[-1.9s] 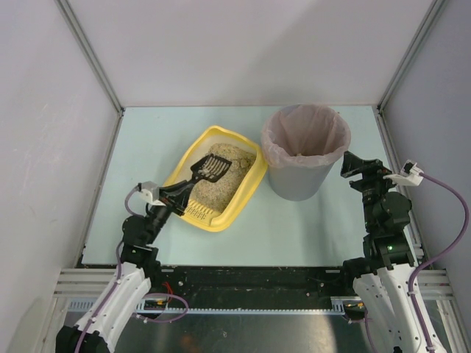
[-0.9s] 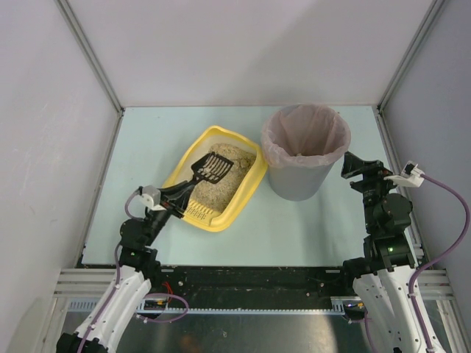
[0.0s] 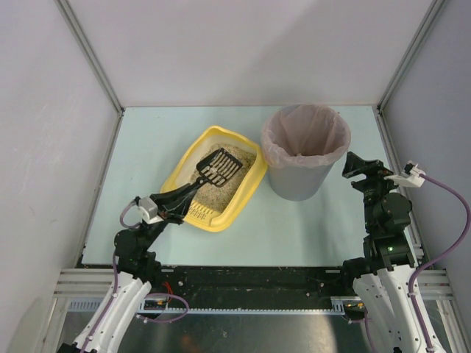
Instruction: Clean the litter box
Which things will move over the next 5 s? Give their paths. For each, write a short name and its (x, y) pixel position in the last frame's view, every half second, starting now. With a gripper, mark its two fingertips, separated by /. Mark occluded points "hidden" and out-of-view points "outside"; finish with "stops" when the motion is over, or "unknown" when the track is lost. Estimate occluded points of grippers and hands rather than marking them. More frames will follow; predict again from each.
black slotted litter scoop: (213, 172) (215, 161) (219, 149) (241, 133) (269, 122) (286, 116) (293, 117) (296, 119) (280, 106) (237, 114) (211, 146)
small beige litter clump: (214, 171) (218, 160) (226, 148) (253, 130) (281, 120) (299, 114) (313, 127) hidden hidden hidden hidden
robot's left gripper: (191, 185)/(195, 188) (191, 177)/(195, 180) (195, 154)/(199, 157) (211, 131)/(214, 134) (253, 112)/(256, 117) (270, 114)/(272, 121) (281, 118)/(281, 125) (285, 125)/(285, 132) (276, 113)/(278, 120) (214, 118)/(220, 122) (188, 149)/(193, 151)
robot's right gripper: (351, 152)/(368, 162) (352, 154)/(369, 164) (353, 154)/(370, 164) (356, 156)/(373, 166) (358, 158)/(375, 168) (359, 158)/(376, 168) (363, 159)/(381, 170) (365, 159)/(383, 170) (367, 161)/(385, 171) stops

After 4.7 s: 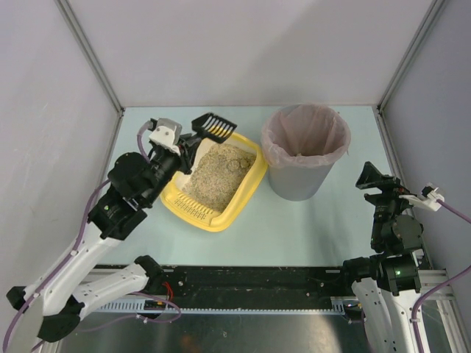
black slotted litter scoop: (210, 132) (211, 160) (215, 172) (220, 171) (224, 170) (224, 170) (225, 173) (224, 176) (224, 175) (222, 172) (211, 168)
large beige litter clump: (234, 165) (234, 165) (234, 165) (234, 165) (234, 165) (234, 165) (234, 165) (233, 166) (233, 166) (230, 164) (219, 158)
robot's left gripper: (193, 135)/(199, 137) (196, 160)/(201, 162) (201, 165)/(206, 166) (210, 162)/(215, 163) (214, 162)/(218, 163) (216, 166)/(220, 167) (218, 173)/(222, 174) (214, 181)/(218, 183) (212, 182)/(216, 184) (207, 181)/(211, 183) (192, 178)/(197, 181)
robot's right gripper: (369, 162)/(386, 174) (368, 161)/(385, 174) (364, 160)/(381, 173) (362, 160)/(379, 172) (360, 159)/(377, 171) (356, 157)/(373, 169) stops

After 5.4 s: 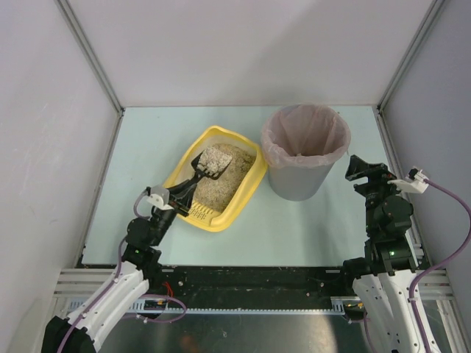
black slotted litter scoop: (208, 168) (205, 166) (205, 165) (207, 166) (209, 167) (205, 166) (203, 166) (203, 167) (200, 165) stops
large beige litter clump: (214, 159) (211, 157) (210, 157) (213, 159) (214, 161) (211, 161) (208, 162) (208, 164) (205, 162) stops
robot's left gripper: (190, 180)/(195, 182) (186, 178)/(191, 180) (187, 179)/(191, 181) (189, 180)/(193, 182) (189, 180)/(193, 183) (186, 180)/(191, 182) (185, 181)/(189, 183) (185, 181)/(189, 183) (183, 180)/(187, 181) stops
robot's right gripper: (354, 155)/(370, 167) (355, 156)/(371, 167) (358, 156)/(374, 168) (358, 156)/(373, 168) (357, 156)/(373, 168) (356, 156)/(372, 167) (356, 156)/(372, 167) (356, 156)/(372, 167) (356, 156)/(372, 167) (365, 158)/(381, 171) (366, 160)/(382, 172)

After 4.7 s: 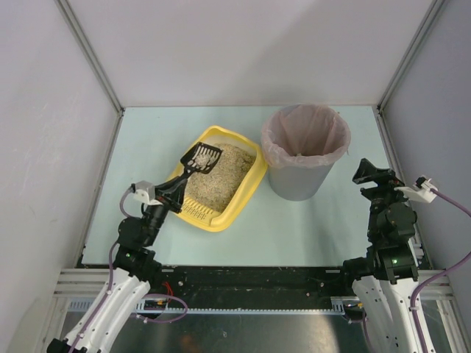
black slotted litter scoop: (198, 163) (199, 166) (199, 168) (199, 167) (198, 165) (201, 160) (211, 152) (240, 138) (273, 126) (287, 122) (292, 124)
large beige litter clump: (202, 160) (203, 162) (204, 165) (203, 163) (204, 161) (207, 156) (220, 149) (250, 138) (282, 128) (294, 125) (300, 128)
robot's left gripper: (180, 177)/(185, 178) (180, 181)/(184, 182) (182, 182)/(187, 184) (178, 182)/(183, 184) (182, 183)/(187, 185) (178, 173)/(183, 175) (185, 161)/(190, 165) (208, 141)/(212, 146) (252, 119)/(255, 124) (267, 117)/(270, 123) (280, 125)/(281, 131)
robot's right gripper: (365, 159)/(382, 172) (366, 160)/(382, 172) (368, 161)/(384, 173) (370, 164)/(385, 176) (369, 163)/(384, 175) (372, 166)/(387, 179) (376, 170)/(392, 184) stops

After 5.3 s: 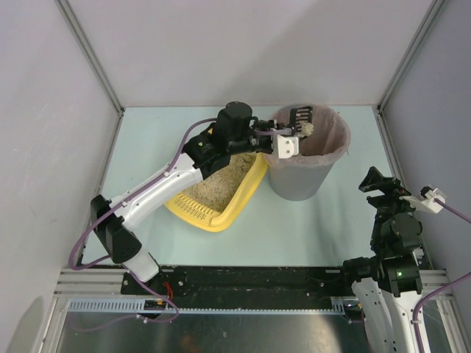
black slotted litter scoop: (295, 124) (295, 128) (294, 134) (292, 141) (284, 126) (258, 116) (219, 128) (205, 160) (214, 174) (222, 174) (224, 174)
robot's left gripper: (286, 127)/(286, 133) (289, 134)/(288, 140) (289, 138)/(287, 144) (286, 157)/(285, 163) (286, 138)/(286, 144) (269, 126)/(272, 132) (188, 146)/(195, 148) (194, 174)/(199, 176) (205, 177)/(209, 179) (211, 177)/(216, 179) (214, 179)/(219, 180)

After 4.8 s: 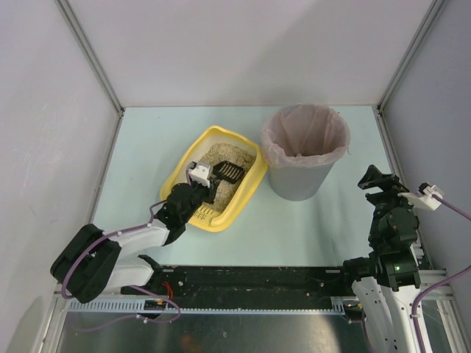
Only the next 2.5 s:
robot's left gripper: (215, 178)/(219, 180) (212, 181)/(220, 185) (205, 175)/(227, 186) (182, 160)/(207, 165) (152, 152)/(178, 151) (146, 153)/(173, 152)

